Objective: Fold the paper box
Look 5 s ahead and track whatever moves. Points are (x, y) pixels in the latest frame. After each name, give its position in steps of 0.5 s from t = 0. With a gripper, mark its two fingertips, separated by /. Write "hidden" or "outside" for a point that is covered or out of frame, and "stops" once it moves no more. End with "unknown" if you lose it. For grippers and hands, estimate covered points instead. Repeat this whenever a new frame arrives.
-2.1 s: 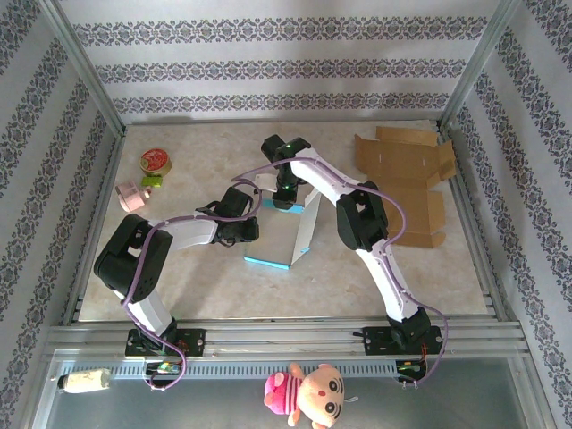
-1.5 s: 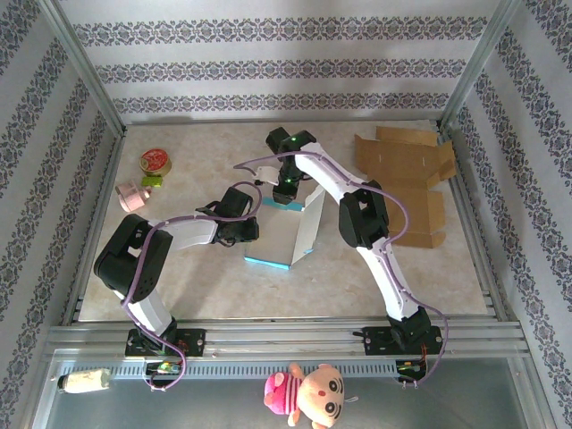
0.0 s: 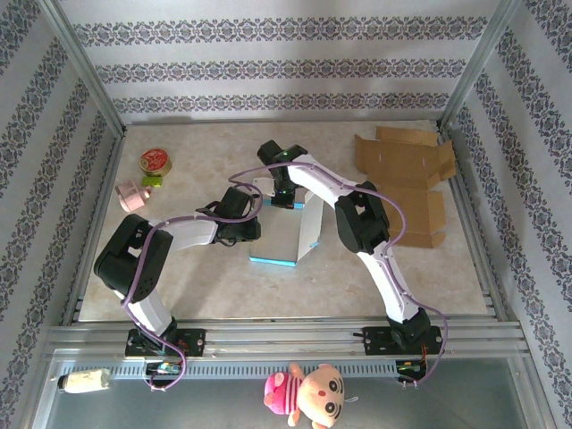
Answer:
blue paper box: (285, 229) (286, 225) (301, 223) (317, 235) (323, 239) (323, 239) (323, 239) (320, 236) (314, 233) (310, 230) (307, 224)
robot's left gripper: (254, 233)/(257, 233) (253, 234)/(259, 234) (225, 207)/(244, 206) (194, 208)/(221, 209) (201, 203)/(230, 209) (224, 189)/(251, 200) (257, 189)/(278, 208) (259, 189)/(280, 209) (271, 180)/(285, 205) (269, 183)/(282, 208) (274, 181)/(280, 191)
robot's right gripper: (283, 205)/(283, 204) (281, 202)/(281, 201) (285, 203)/(285, 203) (283, 233)/(283, 233) (288, 238)/(281, 232) (296, 199)/(307, 183) (358, 231)/(386, 234) (366, 239)/(368, 239) (358, 226)/(359, 226) (351, 219)/(351, 219) (348, 214)/(349, 214)

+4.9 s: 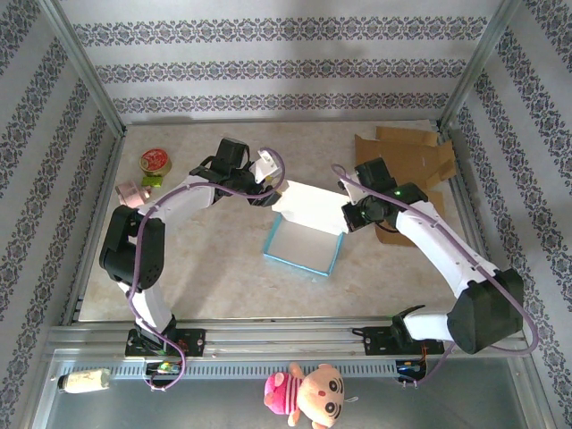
blue paper box: (308, 228) (303, 209) (298, 193) (297, 185) (298, 187) (297, 191) (295, 193) (294, 195) stops
robot's left gripper: (272, 179)/(280, 194) (275, 170)/(275, 170) (268, 150)/(269, 150) (269, 166)/(270, 165) (270, 174)/(273, 173) (266, 194)/(272, 193) (261, 203)/(270, 201) (246, 162)/(260, 160) (253, 174)/(269, 170) (265, 180)/(273, 177) (264, 191)/(272, 187)
robot's right gripper: (349, 215)/(349, 215) (344, 198)/(345, 198) (331, 165)/(332, 165) (330, 179)/(330, 179) (330, 182)/(331, 182) (325, 191)/(327, 192) (322, 201)/(333, 203) (334, 179)/(349, 183) (319, 181)/(330, 186) (322, 190)/(327, 192) (323, 199)/(328, 200)

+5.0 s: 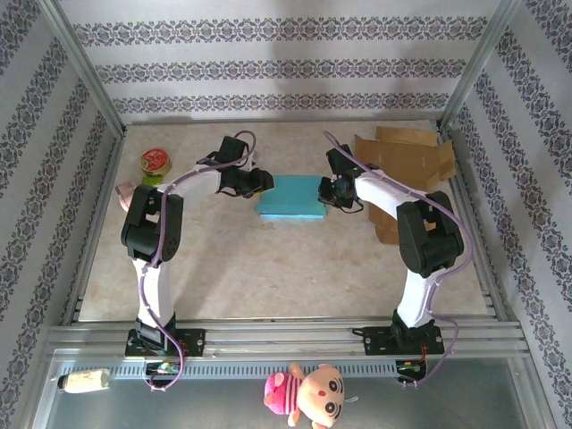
robot's left gripper: (264, 191)/(272, 187) (257, 183)/(270, 178) (259, 201)/(268, 197) (262, 203)/(268, 200) (255, 195)/(269, 191) (260, 201)/(266, 199) (247, 193)/(264, 187) (239, 201)/(256, 193) (242, 205)/(256, 194) (252, 198)/(262, 186) (265, 194)/(268, 188)
robot's right gripper: (323, 199)/(328, 201) (323, 191)/(333, 194) (319, 198)/(325, 199) (320, 199)/(326, 200) (319, 184)/(332, 186) (318, 198)/(326, 199) (317, 194)/(328, 197) (311, 197)/(314, 198) stops

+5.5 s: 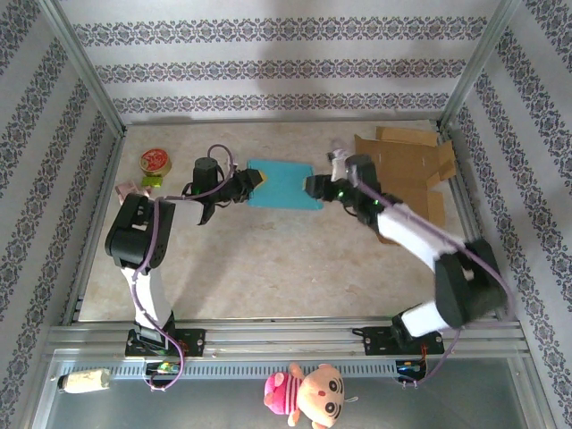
blue paper box: (282, 184) (275, 178) (274, 178) (276, 178) (271, 183) (273, 195) (280, 209) stops
robot's left gripper: (264, 183)/(266, 178) (257, 176)/(260, 172) (255, 176)/(258, 171) (256, 176)/(259, 171) (241, 172)/(250, 161) (176, 170)/(202, 171) (183, 193)/(209, 197) (191, 197)/(215, 199) (206, 186)/(228, 188) (231, 195)/(252, 204) (227, 193)/(248, 202)
robot's right gripper: (307, 181)/(321, 180) (263, 215)/(274, 189) (266, 192)/(272, 178) (271, 187)/(274, 181) (275, 187)/(277, 182) (268, 189)/(268, 181) (277, 210)/(277, 203) (272, 204)/(273, 190) (281, 188)/(288, 176) (317, 201)/(326, 196) (318, 197)/(324, 194)

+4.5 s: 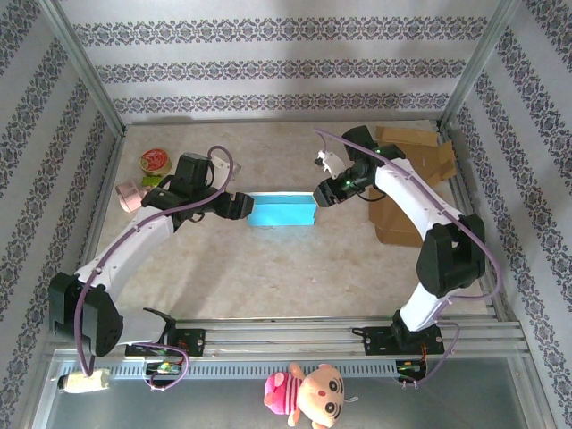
robot's left gripper: (231, 195)/(252, 204) (227, 193)/(248, 202) (227, 194)/(248, 203) (228, 196)/(243, 202) (235, 196)/(242, 199) (237, 195)/(243, 198) stops
robot's right gripper: (317, 201)/(326, 196) (318, 197)/(324, 194) (318, 196)/(319, 195) (318, 195)/(318, 195) (317, 196)/(318, 195) (316, 196)/(316, 196) (316, 196)/(316, 196) (314, 195)/(314, 195) stops

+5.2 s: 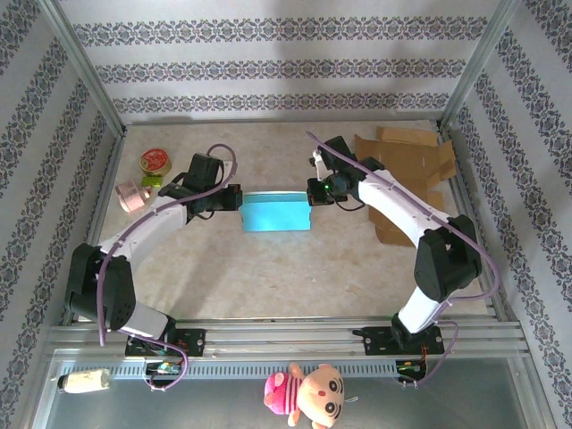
blue paper box: (276, 211) (274, 213) (273, 212) (273, 212) (273, 211) (273, 211) (273, 212) (273, 212) (274, 221) (275, 236) (276, 245)
robot's left gripper: (241, 199)/(241, 199) (237, 202)/(244, 203) (235, 201)/(244, 201) (231, 195)/(242, 194) (229, 196)/(239, 191) (236, 196)/(240, 194) (235, 204)/(240, 202) (227, 196)/(239, 191) (235, 204)/(239, 202) (234, 215)/(239, 213) (222, 242)/(242, 233)
robot's right gripper: (310, 199)/(311, 199) (306, 202)/(309, 202) (305, 200)/(311, 199) (304, 192)/(314, 191) (306, 191)/(312, 191) (307, 192)/(309, 192) (306, 201)/(309, 201) (304, 187)/(312, 186) (305, 200)/(311, 200) (305, 212)/(311, 211) (309, 227)/(328, 228)

